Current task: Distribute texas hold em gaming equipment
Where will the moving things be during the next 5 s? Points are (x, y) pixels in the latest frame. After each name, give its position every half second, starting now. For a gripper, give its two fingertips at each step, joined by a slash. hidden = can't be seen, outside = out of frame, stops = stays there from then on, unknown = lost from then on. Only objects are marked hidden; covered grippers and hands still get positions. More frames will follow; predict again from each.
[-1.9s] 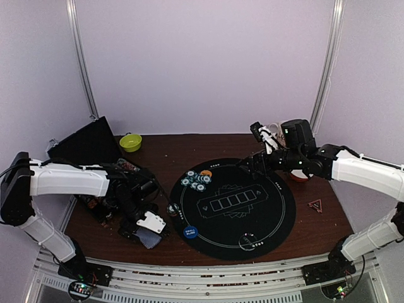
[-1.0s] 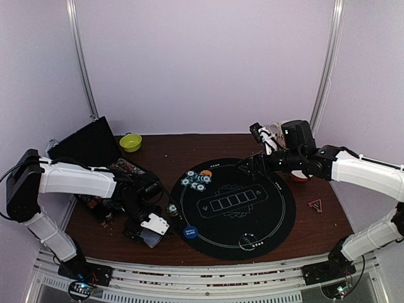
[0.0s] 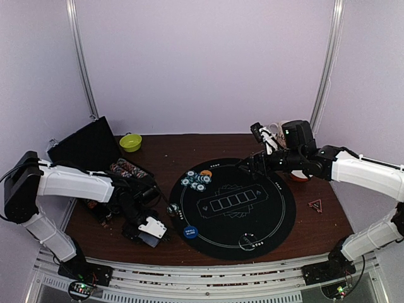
deck of blue-backed cards: (149, 237) (155, 226) (160, 215) (165, 204) (168, 192) (169, 189) stops
left gripper: (139, 241)/(162, 236) (145, 231)/(166, 224) (151, 221)/(170, 211) (157, 210)/(173, 198) (160, 200)/(174, 184) (161, 197)/(175, 181) stops
right gripper: (236, 165)/(249, 175) (230, 164)/(241, 174) (224, 164)/(234, 173) (210, 165)/(218, 176) (184, 170)/(186, 182) (176, 174)/(177, 186) (173, 177)/(174, 187) (173, 179)/(173, 187) (175, 180)/(175, 186) (178, 178)/(179, 184) (184, 173)/(184, 182)

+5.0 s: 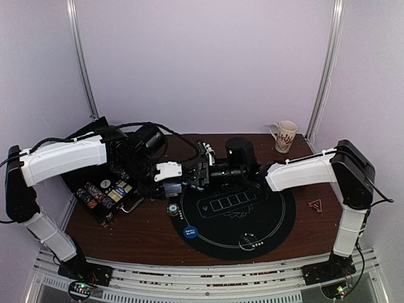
blue-backed playing card: hidden (172, 186) (175, 186) (190, 174) (227, 150) (230, 158) (228, 165) (228, 167) hidden hidden hidden
right gripper: (184, 173)/(184, 182) (179, 180)/(179, 184) (183, 180)/(184, 182) (200, 169)/(201, 171) (237, 149)/(237, 151) (236, 159)/(236, 160) (234, 166)/(235, 168) (237, 154)/(242, 162) (195, 162)/(200, 170) (176, 180)/(179, 186) (165, 184)/(168, 191)

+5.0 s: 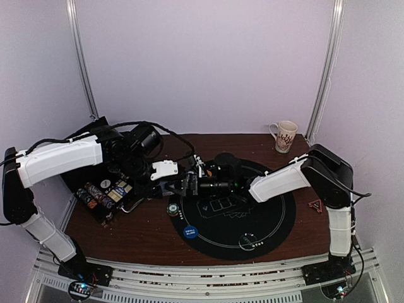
blue-backed playing card: hidden hidden hidden (169, 187) (173, 187) (183, 177) (185, 217) (179, 243) (169, 246) stops
right gripper: (165, 184)/(168, 191) (166, 183)/(168, 189) (168, 183)/(169, 187) (173, 183)/(173, 186) (180, 183)/(180, 185) (191, 174)/(191, 176) (191, 212)/(192, 214) (185, 237)/(187, 239) (177, 233)/(182, 237) (183, 198)/(191, 207) (174, 176)/(180, 186)

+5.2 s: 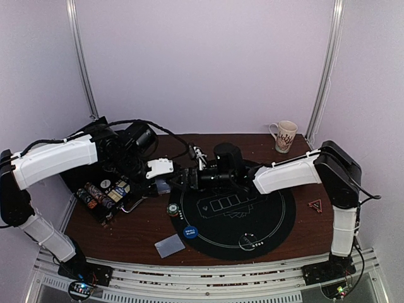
blue-backed playing card: hidden hidden hidden (166, 182) (178, 178) (206, 161) (226, 153) (228, 158) (228, 162) stops
right gripper: (167, 179)/(171, 187) (160, 180)/(164, 186) (163, 179)/(165, 183) (169, 179)/(170, 181) (182, 174)/(183, 176) (211, 159)/(211, 161) (229, 152)/(230, 154) (231, 158)/(231, 160) (232, 162)/(233, 164) (233, 163)/(235, 166) (234, 150)/(238, 156)

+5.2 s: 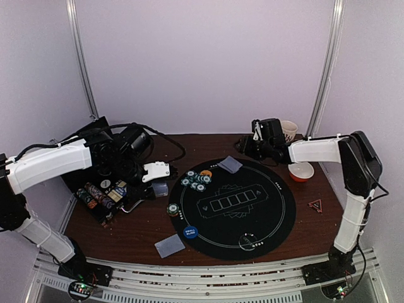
deck of blue-backed cards: (160, 187) (160, 187) (160, 187) (160, 187) (159, 188) (159, 189) (159, 189) (158, 186) (157, 179) stops
blue-backed playing card: hidden hidden hidden hidden hidden (163, 188) (171, 182) (184, 190) (177, 227) (162, 243) (166, 240)
left gripper: (153, 196)/(166, 180) (153, 196)/(166, 180) (153, 196)/(166, 180) (153, 196)/(166, 180) (153, 197)/(165, 180) (152, 198)/(165, 181) (152, 198)/(165, 182) (151, 195)/(164, 178) (150, 188)/(162, 172) stops
right gripper: (234, 144)/(239, 151) (186, 163)/(191, 170) (166, 181)/(169, 188) (160, 184)/(163, 190) (162, 184)/(163, 188) (166, 185)/(167, 187) (177, 179)/(178, 181) (190, 187)/(191, 188) (182, 223)/(184, 224) (167, 238)/(168, 240) (170, 235)/(172, 237)

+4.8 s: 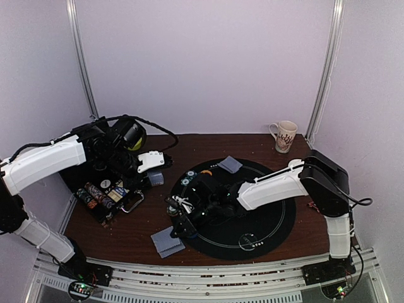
right gripper: (170, 234)/(172, 236) (170, 237)/(172, 239) (171, 236)/(173, 238) (173, 234)/(179, 237) (180, 207)/(191, 214) (171, 172)/(177, 180) (157, 171)/(161, 178) (159, 175)/(160, 179) (166, 173)/(166, 176) (176, 174)/(177, 176) (192, 186)/(194, 187)

